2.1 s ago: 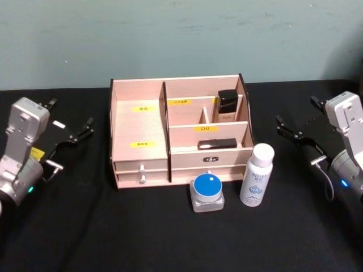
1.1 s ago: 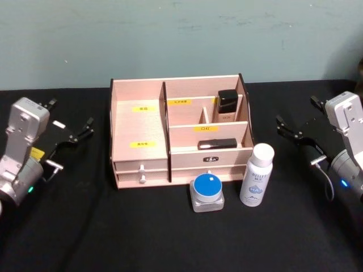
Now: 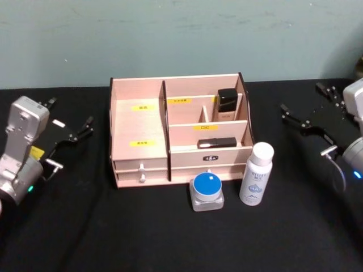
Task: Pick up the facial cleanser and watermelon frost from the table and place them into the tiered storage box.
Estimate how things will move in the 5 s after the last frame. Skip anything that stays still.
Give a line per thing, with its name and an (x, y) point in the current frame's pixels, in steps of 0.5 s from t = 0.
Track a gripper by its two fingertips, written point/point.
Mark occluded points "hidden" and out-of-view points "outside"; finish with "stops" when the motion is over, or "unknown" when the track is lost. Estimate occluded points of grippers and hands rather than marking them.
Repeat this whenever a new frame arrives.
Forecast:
white cosmetic bottle: (257, 175) (257, 175) (257, 175) (257, 175) (257, 175) (257, 175) (257, 175) (257, 175) (258, 174) (259, 173) (248, 164)
robot's right gripper: (284, 108)/(318, 89) (280, 109)/(314, 84) (276, 127)/(309, 99) (262, 159)/(291, 134) (256, 171)/(283, 148) (255, 176)/(281, 154) (251, 177)/(277, 156) (248, 176)/(273, 155) (248, 175)/(271, 156) (252, 171)/(268, 159) (248, 168)/(263, 154)

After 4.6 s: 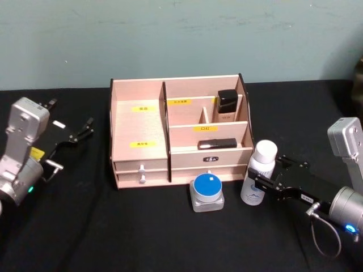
white cosmetic bottle: (259, 173) (245, 162) (230, 143) (216, 112) (205, 91) (195, 86) (192, 85) (191, 93) (190, 101) (188, 105) (187, 108)
robot's right gripper: (252, 171)/(268, 159) (244, 166)/(260, 152) (220, 144)/(235, 128) (208, 108)/(224, 94) (197, 88)/(213, 75) (188, 83)/(204, 70) (184, 85)/(200, 72) (184, 93)/(199, 81) (183, 101)/(197, 89) (183, 102)/(198, 91) (179, 104)/(203, 85)

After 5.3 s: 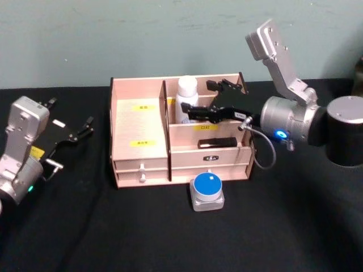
robot's right gripper: (186, 109)/(210, 87) (199, 149)/(224, 122) (214, 203)/(237, 172) (209, 211)/(232, 182) (206, 202)/(229, 175) (201, 197)/(224, 171) (198, 200)/(221, 175) (196, 202)/(218, 176) (198, 198)/(215, 179) (199, 198)/(215, 179) (195, 194)/(211, 175)

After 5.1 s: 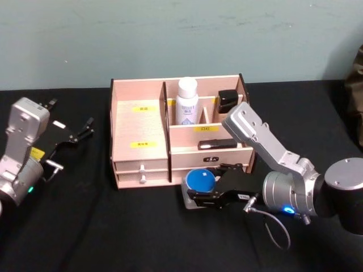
clear jar with blue lid: (200, 189) (175, 177) (151, 159) (145, 141) (145, 128) (146, 122) (145, 125) stops
robot's right gripper: (192, 192)/(208, 172) (169, 181)/(185, 158) (140, 163)/(157, 141) (135, 142)/(152, 122) (139, 130)/(156, 110) (137, 124)/(154, 106) (138, 128)/(155, 110) (135, 132)/(158, 107) (138, 114)/(163, 88) (170, 75)/(202, 48) (243, 59)/(279, 40)

